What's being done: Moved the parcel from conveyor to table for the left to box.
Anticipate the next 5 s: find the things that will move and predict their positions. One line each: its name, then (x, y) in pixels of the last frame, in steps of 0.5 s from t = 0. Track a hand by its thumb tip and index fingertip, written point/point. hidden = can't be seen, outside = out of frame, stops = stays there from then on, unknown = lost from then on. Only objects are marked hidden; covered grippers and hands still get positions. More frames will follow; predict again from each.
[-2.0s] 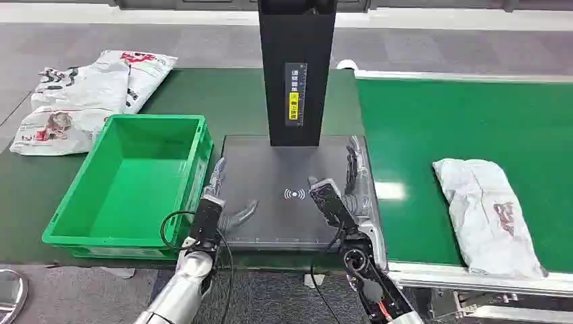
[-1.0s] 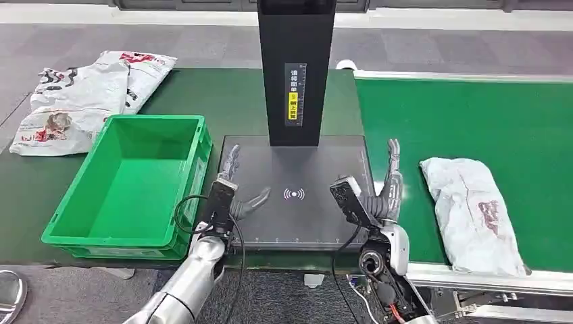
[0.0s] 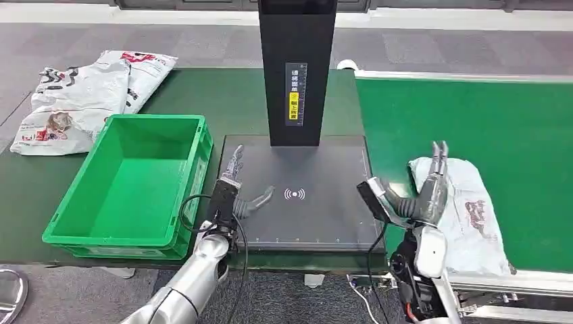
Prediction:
white parcel with small red print: (457, 217) (451, 216) (444, 216) (438, 215) (431, 211) (431, 178) (386, 163) (330, 152) (295, 153) (290, 170) (286, 187)
left robot hand: (273, 187)/(242, 145) (271, 189)/(240, 148) (268, 190)/(237, 149) (268, 186)/(237, 147) (267, 185)/(236, 147) (265, 185)/(234, 145) (260, 182)/(227, 143) (254, 179)/(220, 140) (254, 180)/(221, 139) (265, 186)/(237, 142) (276, 192)/(252, 146)
right robot hand: (378, 180)/(444, 142) (410, 202)/(470, 176) (425, 233)/(471, 209) (419, 238)/(458, 224) (421, 237)/(450, 228) (426, 213)/(449, 205) (389, 203)/(410, 193) (341, 196)/(363, 184) (316, 190)/(338, 175) (325, 187)/(349, 167) (333, 184)/(359, 159)

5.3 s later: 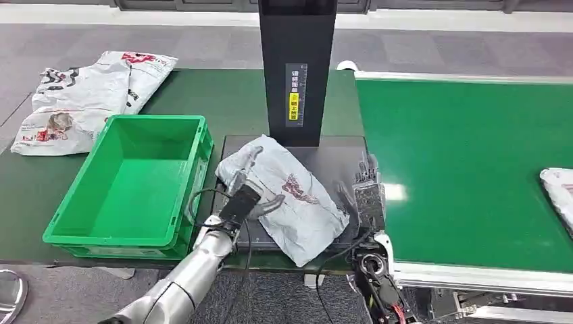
white parcel with small red print: (283, 197) (283, 199) (281, 199) (266, 170) (200, 143) (126, 135) (96, 161) (89, 169) stops
white parcel with large red logo: (560, 194) (558, 198) (554, 201) (552, 207) (549, 210) (547, 213) (544, 216) (541, 218) (536, 221) (532, 222) (529, 223)
left robot hand: (283, 196)/(261, 148) (300, 213)/(295, 181) (295, 208)/(288, 192) (278, 178)/(271, 165) (217, 148)/(202, 136) (148, 134)/(128, 123) (122, 154)/(105, 143) (116, 159)/(100, 148) (113, 139)/(83, 124) (131, 132)/(104, 114) (153, 129)/(135, 110)
right robot hand: (338, 183)/(365, 154) (342, 176)/(370, 152) (344, 177)/(380, 153) (346, 179)/(383, 154) (354, 179)/(391, 156) (359, 179)/(397, 156) (357, 177)/(397, 153) (356, 180)/(395, 157) (353, 185)/(393, 160) (354, 184)/(395, 158) (356, 181)/(398, 155)

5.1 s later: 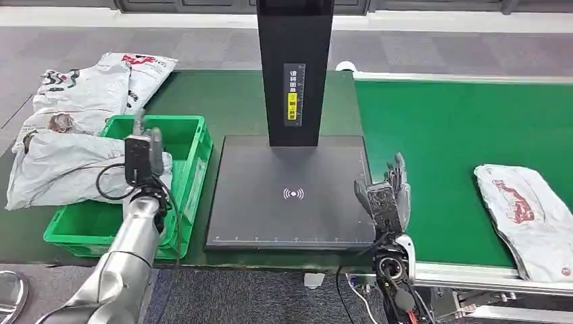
white parcel with large red logo: (528, 223) (524, 223) (519, 223) (513, 223) (508, 222) (502, 222) (495, 221) (487, 221) (480, 220) (472, 220) (457, 212)
left robot hand: (158, 129)/(141, 109) (218, 150)/(188, 120) (254, 165)/(222, 129) (266, 172)/(237, 135) (271, 176)/(244, 139) (273, 175)/(246, 140) (273, 179)/(246, 142) (274, 183)/(247, 145) (273, 184)/(246, 147) (276, 180)/(249, 143) (273, 180)/(246, 142)
right robot hand: (356, 181)/(398, 154) (352, 169)/(396, 141) (343, 167)/(390, 137) (341, 170)/(387, 140) (346, 172)/(389, 143) (372, 176)/(436, 141) (432, 196)/(494, 174) (436, 221)/(497, 202) (438, 246)/(492, 229) (441, 251)/(478, 235) (447, 244)/(467, 236)

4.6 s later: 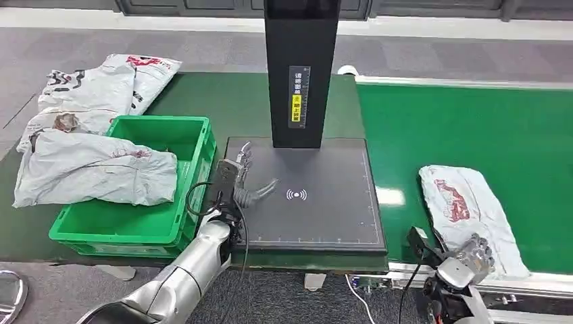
white parcel with large red logo: (471, 220) (455, 207) (421, 167) (355, 122) (318, 167) (313, 173) (311, 200) (313, 205) (316, 208) (318, 211) (303, 194)
white parcel with faint red print: hidden hidden hidden hidden (571, 165) (569, 167) (567, 174) (565, 179) (562, 185) (560, 191) (557, 197)
left robot hand: (277, 179)/(250, 142) (272, 179)/(245, 141) (266, 177)/(237, 138) (263, 174)/(232, 135) (260, 169)/(228, 129) (251, 164)/(217, 126) (257, 162)/(221, 122) (288, 209)/(275, 163) (310, 238)/(311, 194) (307, 226)/(303, 199) (292, 187)/(285, 169)
right robot hand: (441, 251)/(475, 235) (446, 239)/(466, 231) (425, 204)/(445, 198) (372, 175)/(395, 168) (326, 213)/(342, 200) (317, 218)/(333, 190) (325, 198)/(361, 160) (350, 184)/(389, 154) (368, 175)/(408, 151) (370, 175)/(411, 152) (371, 178)/(412, 156)

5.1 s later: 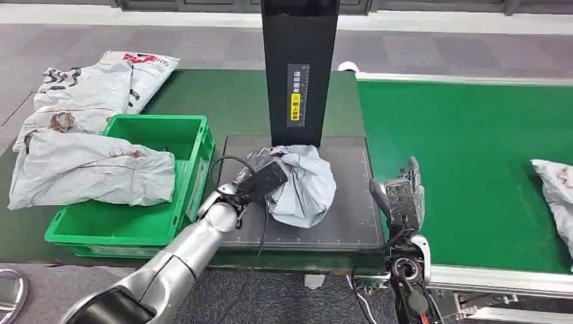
white parcel with large red logo: (295, 185) (281, 174) (224, 139) (143, 143) (131, 154) (121, 162) (120, 162) (119, 162) stops
white parcel with faint red print: (557, 199) (555, 205) (552, 209) (549, 211) (545, 214) (542, 216) (539, 217) (535, 218) (532, 218) (528, 218) (524, 218)
left robot hand: (286, 170)/(278, 152) (267, 156)/(259, 138) (210, 124)/(198, 109) (126, 141)/(113, 128) (142, 150)/(126, 139) (151, 157)/(130, 147) (133, 152)/(98, 138) (126, 146)/(92, 134) (183, 146)/(149, 119) (236, 149)/(204, 109) (274, 165)/(248, 123)
right robot hand: (372, 180)/(413, 158) (374, 181)/(414, 159) (380, 188)/(423, 166) (381, 192)/(424, 173) (377, 191)/(418, 169) (373, 191)/(413, 167) (370, 192)/(411, 167) (368, 189)/(408, 164) (356, 175)/(398, 149) (347, 165)/(390, 136) (345, 165)/(389, 135)

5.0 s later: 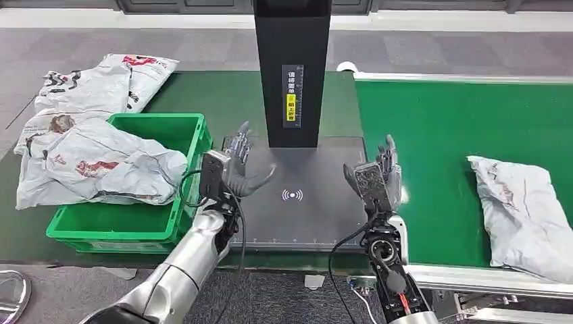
white parcel with faint red print: (524, 218) (517, 218) (512, 218) (506, 218) (499, 217) (492, 217) (483, 217) (475, 217) (463, 197) (432, 107) (343, 109)
left robot hand: (274, 165)/(248, 123) (290, 180)/(269, 138) (288, 177)/(264, 136) (285, 173)/(259, 135) (280, 173)/(253, 134) (275, 173)/(249, 133) (275, 173)/(250, 133) (273, 172)/(248, 134) (269, 174)/(245, 136) (263, 177)/(237, 139) (268, 173)/(240, 132)
right robot hand: (345, 165)/(389, 135) (350, 166)/(397, 138) (370, 170)/(425, 142) (391, 173)/(453, 147) (435, 185)/(505, 172) (440, 202)/(503, 191) (441, 240)/(479, 224) (443, 239)/(473, 226) (442, 222)/(467, 208) (429, 150)/(455, 139) (342, 153)/(365, 134)

